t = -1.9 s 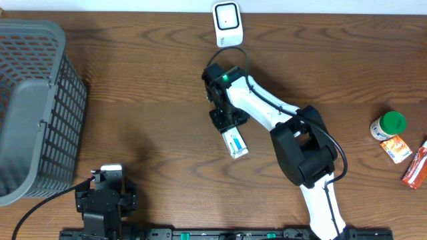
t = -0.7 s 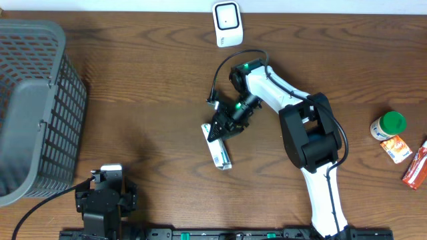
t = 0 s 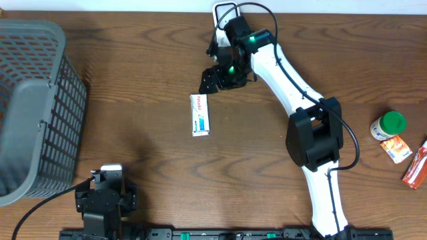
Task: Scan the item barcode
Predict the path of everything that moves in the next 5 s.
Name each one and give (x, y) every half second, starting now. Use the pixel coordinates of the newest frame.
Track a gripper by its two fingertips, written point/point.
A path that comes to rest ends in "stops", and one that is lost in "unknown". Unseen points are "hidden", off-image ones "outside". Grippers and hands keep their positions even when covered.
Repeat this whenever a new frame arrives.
white and blue medicine box: (199, 115) (200, 116) (200, 118) (205, 123) (207, 133) (213, 120) (222, 84) (231, 47) (238, 24) hidden (213, 11)
robot's right gripper: (200, 91)/(220, 87) (191, 101)/(214, 91) (188, 111)/(205, 104) (200, 115)/(208, 112) (199, 127)/(206, 125) (203, 115)/(209, 115) (215, 77)/(221, 76) (225, 35)/(233, 32) outside (220, 1)/outside (215, 8)/(218, 1)

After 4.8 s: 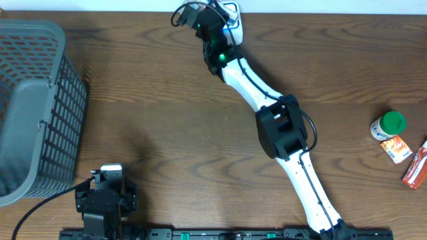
white and blue medicine box: (211, 10) (216, 13) (219, 20) (265, 29) (322, 63) (359, 84) (371, 110) (372, 115) stops
small orange box: (396, 149) (396, 149) (396, 149) (396, 149) (396, 149) (396, 149) hidden (400, 158) stops
robot's right gripper: (210, 8)/(214, 1) (216, 9)/(218, 2) (218, 17)/(220, 10) (245, 16)/(250, 8) (320, 58)/(330, 55) (364, 74)/(374, 75) (367, 104)/(394, 114) (376, 25)/(409, 41) (362, 75)/(407, 88) (382, 138)/outside outside

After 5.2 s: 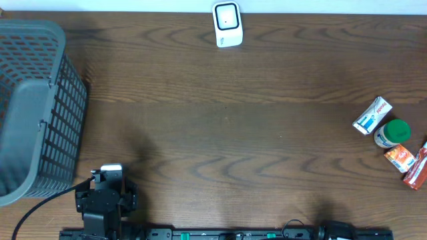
robot's left gripper: (90, 180)/(124, 179) (90, 180)/(124, 179) (90, 180)/(124, 179) (90, 180)/(124, 179) (90, 180)/(124, 179) (90, 180)/(124, 179) (90, 180)/(124, 179) (90, 180)/(124, 179) (90, 180)/(124, 179) (93, 170)/(127, 168) (107, 139)/(140, 138)
robot's right gripper: outside outside (385, 148)/outside (354, 139)/(403, 141) (329, 135)/(370, 135) (312, 132)/(347, 134) (307, 134)/(342, 136) (310, 133)/(346, 136) stops

